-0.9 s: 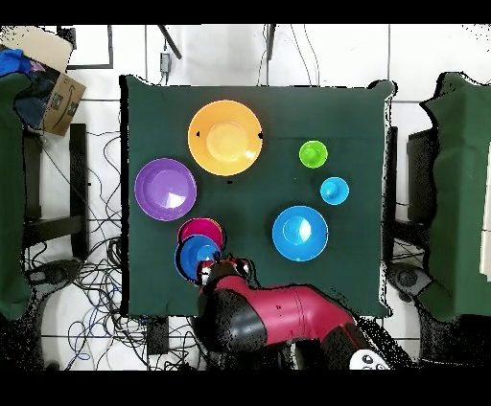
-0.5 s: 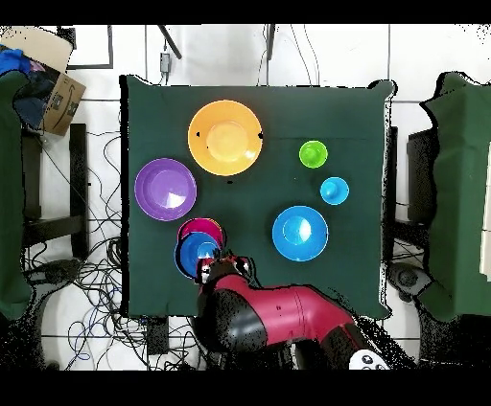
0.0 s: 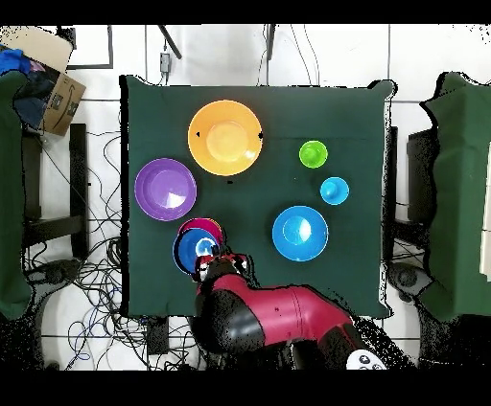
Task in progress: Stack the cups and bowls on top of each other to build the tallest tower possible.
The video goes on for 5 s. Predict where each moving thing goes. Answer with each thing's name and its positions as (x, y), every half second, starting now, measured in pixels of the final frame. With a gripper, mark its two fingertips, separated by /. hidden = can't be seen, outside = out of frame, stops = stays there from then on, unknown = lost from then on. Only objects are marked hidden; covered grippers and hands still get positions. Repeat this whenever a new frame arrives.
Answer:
dark blue cup: (197, 251) (194, 251) (195, 252) (198, 253) (196, 251) (194, 245) (196, 238) (196, 233) (196, 231) stops
gripper: (216, 245)/(216, 245) (213, 246)/(213, 246) (214, 247)/(214, 247) (217, 248)/(217, 248) (215, 246)/(215, 246) (212, 240)/(212, 240) (216, 231)/(216, 231) (215, 227)/(215, 227) (215, 226)/(215, 226) stops

